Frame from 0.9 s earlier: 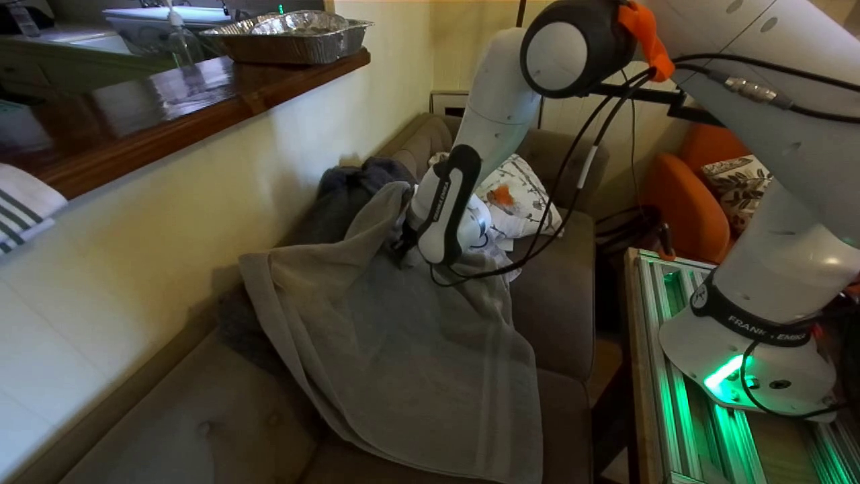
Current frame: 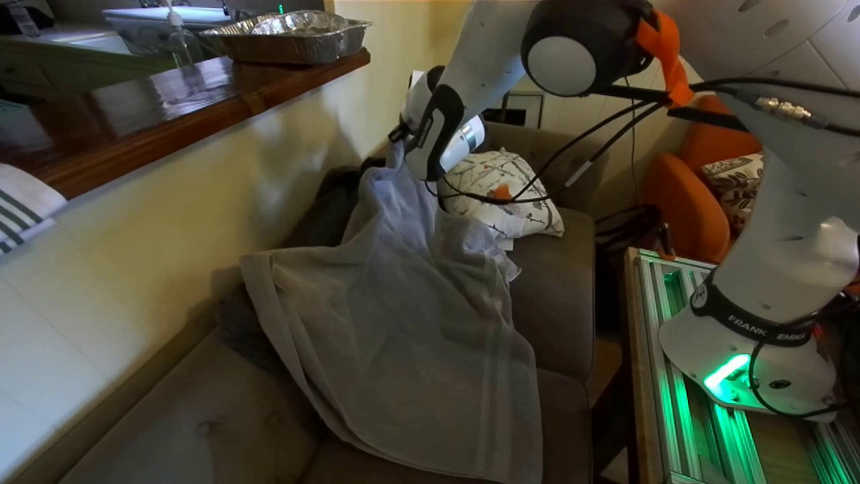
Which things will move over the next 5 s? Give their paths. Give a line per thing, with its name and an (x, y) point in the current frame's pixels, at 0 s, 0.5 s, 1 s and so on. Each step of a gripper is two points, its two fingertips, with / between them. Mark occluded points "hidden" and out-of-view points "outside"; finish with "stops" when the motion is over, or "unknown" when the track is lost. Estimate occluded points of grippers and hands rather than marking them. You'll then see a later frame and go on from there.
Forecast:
gripper: (401, 133)/(399, 134) (392, 139)/(391, 140) (393, 129)/(391, 131) (385, 124)/(383, 125) (378, 134)/(376, 135) (379, 145)/(374, 146) (381, 134)/(363, 139) (379, 127)/(354, 131) (396, 126)/(371, 131) (410, 134)/(389, 144) (412, 126)/(396, 141)

